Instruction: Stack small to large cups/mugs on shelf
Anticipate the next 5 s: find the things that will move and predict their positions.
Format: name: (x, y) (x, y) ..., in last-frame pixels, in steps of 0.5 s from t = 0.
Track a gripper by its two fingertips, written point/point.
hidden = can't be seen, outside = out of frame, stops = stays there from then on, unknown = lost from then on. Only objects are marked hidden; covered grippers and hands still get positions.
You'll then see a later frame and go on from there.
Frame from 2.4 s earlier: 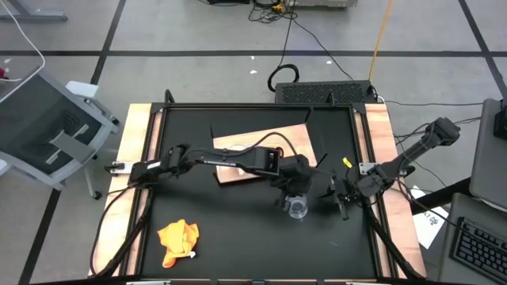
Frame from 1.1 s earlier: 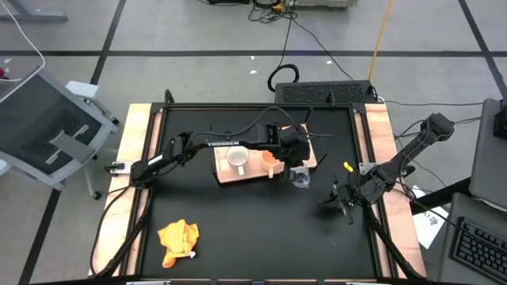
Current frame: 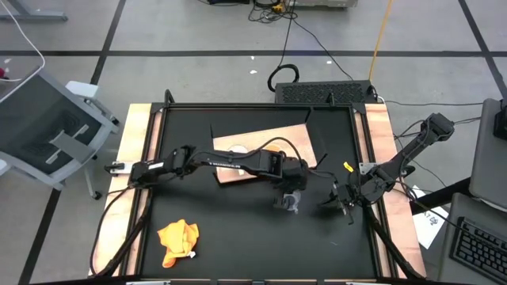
small clear glass mug: (292, 200) (289, 203) (289, 203) (291, 206) (287, 213) stops
left gripper: (289, 199)/(292, 197) (287, 201)/(290, 199) (287, 202)/(290, 200) (289, 205)/(292, 203) (285, 211)/(288, 210) (283, 214)/(286, 214) (282, 215)/(287, 214) (280, 215)/(287, 214) (277, 216)/(284, 215) (274, 217)/(281, 216) (261, 217)/(268, 216)

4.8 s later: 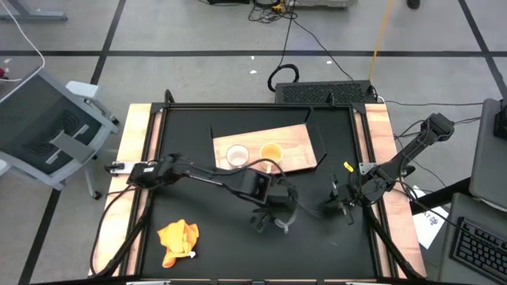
left gripper: (272, 218)/(279, 217) (244, 217)/(251, 215) (215, 201)/(220, 199) (193, 168)/(195, 165) (190, 166)/(191, 163) (194, 173)/(194, 170) (200, 179)/(200, 177) (205, 184)/(205, 182) stops
right gripper: (318, 203)/(318, 205) (318, 203)/(318, 205) (318, 203)/(318, 205) (318, 203)/(319, 205) (318, 203)/(319, 205) (319, 204)/(319, 205) (319, 204)/(320, 206) (317, 204)/(318, 205) (306, 200)/(307, 202) (293, 198)/(294, 200) (270, 197)/(271, 199)

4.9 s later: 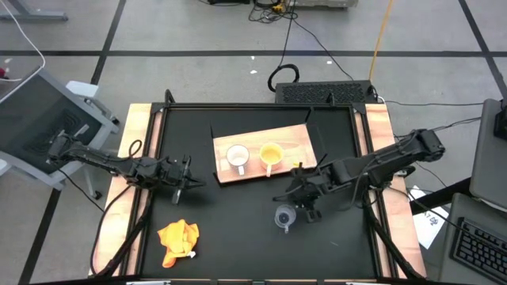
small clear glass mug: (285, 216) (285, 216) (285, 216) (285, 216) (285, 216) (285, 216) (285, 216) (285, 216) (285, 215) (290, 215) (295, 208)
right gripper: (273, 198)/(273, 200) (261, 192)/(262, 194) (259, 183)/(259, 186) (260, 186)/(261, 188) (262, 190)/(262, 193) (267, 195)/(269, 198) (275, 203)/(280, 208) (279, 207)/(283, 211) (281, 209)/(284, 211) (285, 208)/(288, 211) (290, 201)/(293, 203)

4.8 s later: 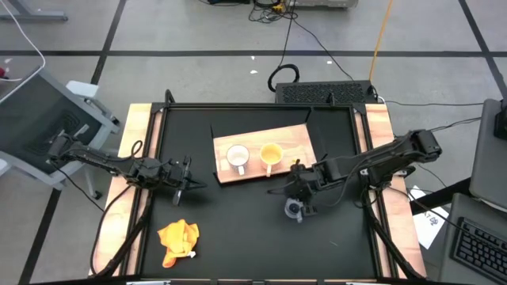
small clear glass mug: (295, 208) (296, 207) (298, 197) (299, 187) (301, 178) (302, 167) (299, 160) (298, 159) stops
right gripper: (290, 201)/(292, 203) (291, 200)/(294, 202) (293, 190)/(295, 192) (295, 180)/(297, 183) (297, 170)/(300, 173) (299, 160)/(301, 162) (295, 154)/(297, 156) (294, 153)/(296, 155) stops

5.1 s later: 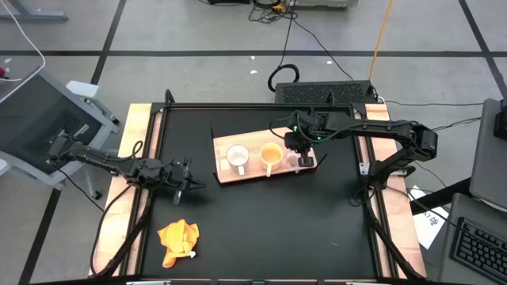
right gripper: (291, 154)/(293, 157) (291, 152)/(294, 155) (292, 151)/(295, 154) (291, 151)/(296, 154) (291, 151)/(296, 154) (291, 151)/(296, 155) (291, 151)/(296, 155) (291, 151)/(297, 155) (291, 151)/(297, 155) (292, 148)/(298, 151) (297, 146)/(302, 149)

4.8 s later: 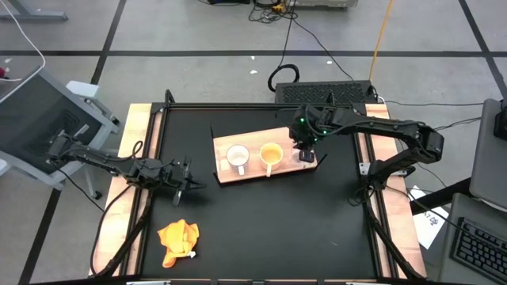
left gripper: (206, 187)/(206, 185) (206, 187)/(206, 185) (205, 187)/(205, 185) (205, 187)/(205, 185) (205, 188)/(205, 186) (204, 188)/(204, 186) (204, 183)/(204, 181) (204, 169)/(204, 166) (204, 169)/(204, 166) (203, 175)/(203, 173) (202, 180)/(202, 177)
right gripper: (293, 146)/(299, 150) (304, 145)/(307, 149) (314, 145)/(316, 148) (325, 145)/(325, 147) (326, 162)/(326, 165) (324, 173)/(324, 176) (319, 175)/(319, 177) (318, 177)/(318, 179) (317, 181)/(318, 183) (317, 183)/(318, 186) (320, 189)/(321, 191)

